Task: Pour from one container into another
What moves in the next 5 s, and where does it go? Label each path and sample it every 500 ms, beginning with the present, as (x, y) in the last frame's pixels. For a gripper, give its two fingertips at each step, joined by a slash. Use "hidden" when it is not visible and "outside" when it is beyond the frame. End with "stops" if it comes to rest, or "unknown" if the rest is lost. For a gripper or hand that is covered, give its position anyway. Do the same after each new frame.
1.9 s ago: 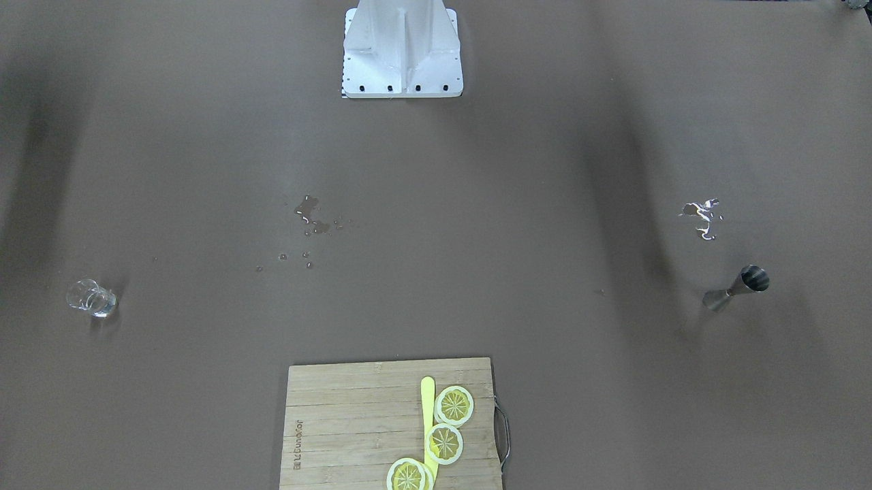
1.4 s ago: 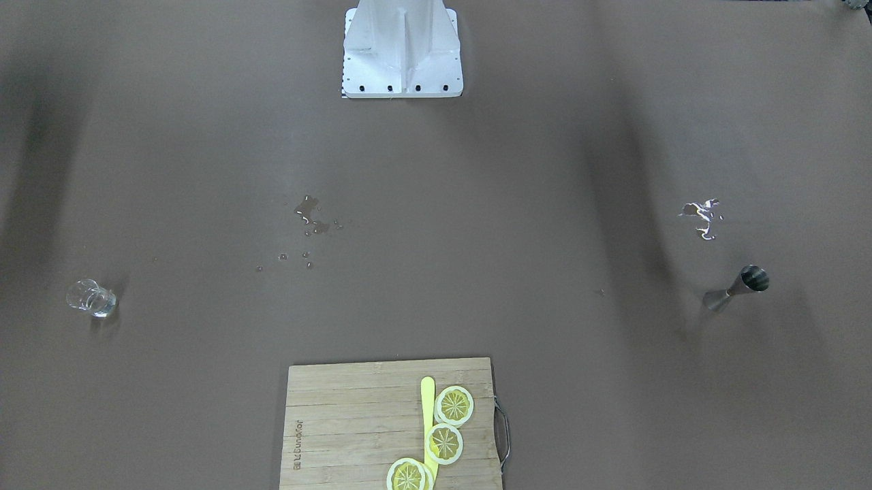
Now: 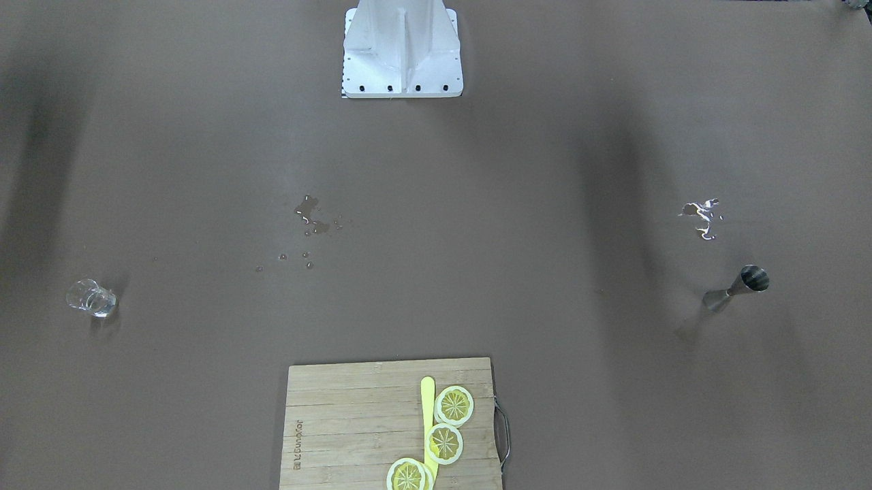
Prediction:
robot's left gripper: outside outside outside outside outside outside/(858, 278) outside/(830, 287) (835, 248)/(799, 279) (799, 225)/(759, 245) (781, 224)/(738, 243) (769, 233)/(727, 253)
robot's right gripper: outside outside outside outside outside outside outside outside outside (32, 217)/outside (54, 229)/(2, 267)

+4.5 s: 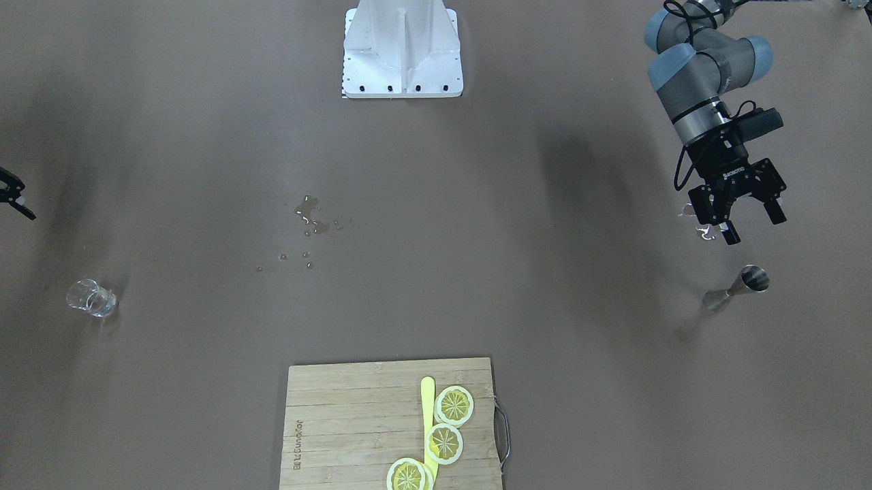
robot's left gripper: (780, 225)/(737, 244) (768, 234)/(727, 253) (759, 252)/(718, 273) (763, 269)/(725, 291) (767, 283)/(730, 307) (766, 286)/(732, 310) (765, 288)/(734, 310) (758, 296)/(738, 310) (750, 300)/(738, 309) (746, 302)/(738, 308) (743, 298)/(734, 303)
robot's right gripper: (33, 219)/outside (55, 230)/(3, 267) (66, 240)/(14, 276) (86, 243)/(36, 279) (88, 249)/(39, 284) (99, 266)/(51, 301) (113, 276)/(64, 307) (114, 284)/(64, 313) (124, 284)/(75, 313) (129, 289)/(80, 318) (129, 292)/(83, 319)

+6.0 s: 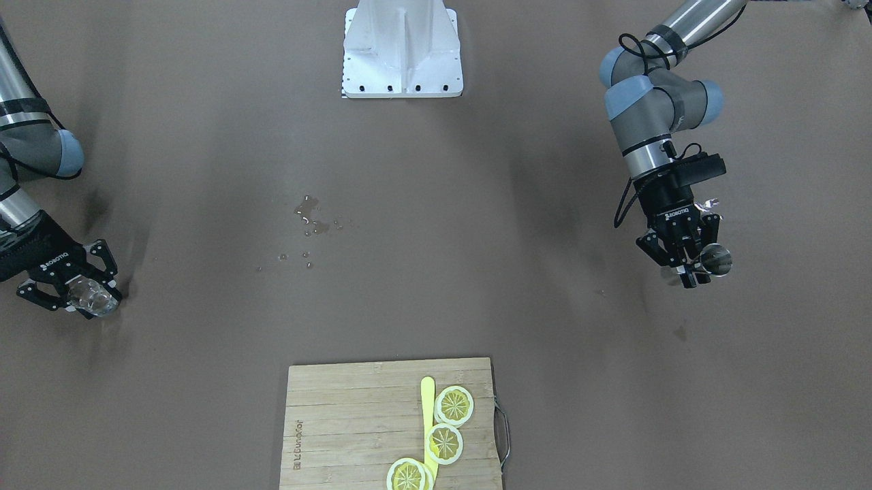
small clear glass cup: (93, 297) (87, 300) (108, 299) (146, 296) (191, 263) (240, 217) (278, 187) (299, 180) (312, 183) (323, 184) (334, 186)
steel double-cone jigger: (698, 267) (675, 262) (624, 247) (555, 227) (504, 229) (460, 241) (431, 244) (413, 240) (394, 234) stops
robot's left gripper: (704, 284)/(692, 288) (682, 283)/(669, 285) (637, 272)/(623, 271) (553, 249)/(542, 244) (489, 253)/(481, 246) (446, 264)/(440, 255) (427, 263)/(423, 254) (404, 260)/(401, 250) (386, 252)/(384, 243) stops
robot's right gripper: (119, 301)/(93, 317) (115, 303)/(88, 320) (132, 311)/(105, 332) (173, 308)/(147, 332) (218, 260)/(195, 284) (261, 212)/(242, 236) (297, 188)/(281, 212) (315, 186)/(301, 210) (323, 189)/(309, 213) (332, 187)/(317, 211) (339, 189)/(326, 214)

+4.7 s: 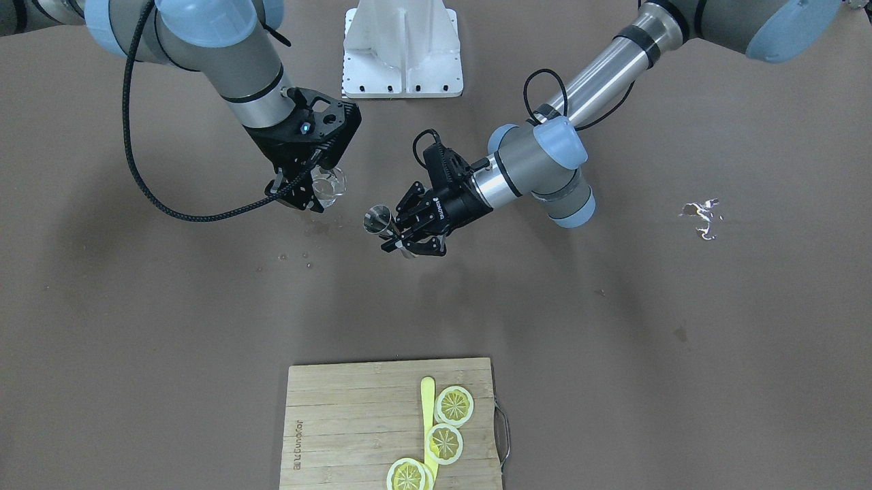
small clear glass cup: (327, 184) (338, 187) (349, 191) (359, 195) (360, 197) (361, 199) (364, 201) (370, 203) stops
robot's right gripper: (334, 186)/(320, 211) (342, 191)/(329, 215) (350, 193)/(338, 218) (357, 192)/(345, 218) (359, 188)/(348, 214) (353, 186)/(343, 213) (351, 191)/(341, 219) (356, 192)/(347, 221) (350, 190)/(342, 218) stops

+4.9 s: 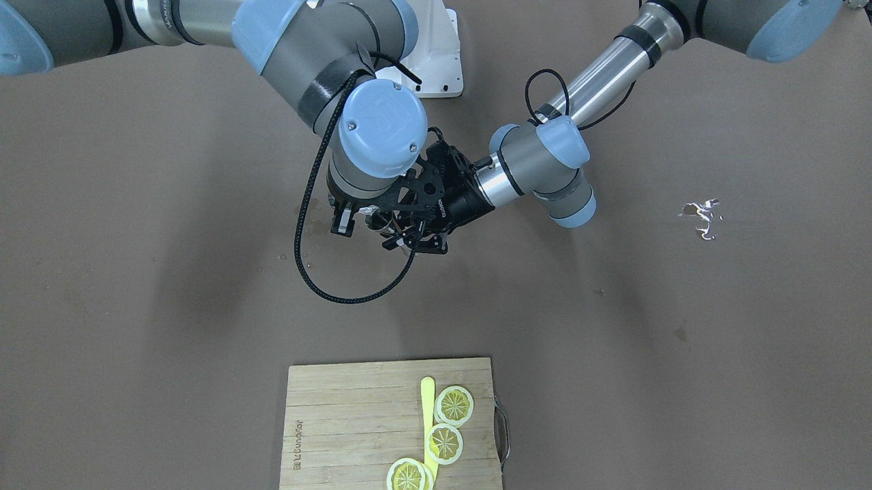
small clear glass cup: (375, 206) (375, 206) (375, 205) (366, 194) (357, 184) (328, 175) (262, 170) (175, 181) (95, 194) (63, 201) hidden
steel double-cone jigger: (390, 230) (390, 229) (390, 228) (389, 226) (388, 224) (386, 220) (384, 215) (393, 206) (409, 197) (459, 193) (525, 189)
robot's left gripper: (385, 246)/(383, 236) (384, 246)/(382, 236) (383, 244)/(381, 234) (383, 243)/(381, 233) (381, 241)/(379, 231) (381, 239)/(379, 229) (376, 233)/(374, 223) (371, 222)/(369, 212) (399, 219)/(394, 210) (427, 216)/(421, 207) (503, 216)/(493, 208)
robot's right gripper: (350, 186)/(343, 215) (350, 185)/(343, 214) (349, 184)/(343, 213) (351, 181)/(344, 210) (348, 174)/(342, 203) (324, 164)/(318, 193) (261, 172)/(251, 200) (177, 179)/(162, 207) (117, 194)/(99, 220) (61, 212)/(39, 237) (34, 232)/(9, 254)

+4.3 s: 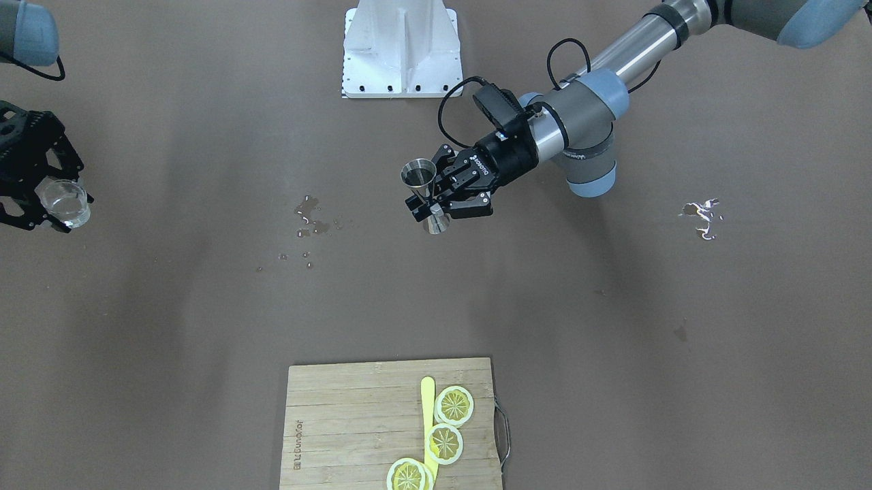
small clear glass cup: (63, 201) hidden hidden hidden hidden (0, 250) (7, 247) (13, 244) stops
steel double-cone jigger: (426, 195) (493, 191) (559, 187) (625, 182) (655, 205) (683, 227) (698, 248) (710, 266) stops
robot's left gripper: (413, 217)/(408, 208) (464, 216)/(455, 207) (548, 212)/(536, 205) (621, 213)/(606, 208) (660, 234)/(644, 232) (686, 255)/(671, 254) (708, 278)/(695, 280) (715, 289)/(702, 291) (708, 298)/(697, 301) (711, 297)/(701, 301) (713, 288)/(703, 291)
robot's right gripper: (89, 203)/(68, 229) (42, 223)/(18, 247) (27, 237)/(1, 258) (6, 247)/outside (0, 252)/outside (18, 251)/outside (35, 246)/(9, 265) (40, 245)/(16, 264) stops

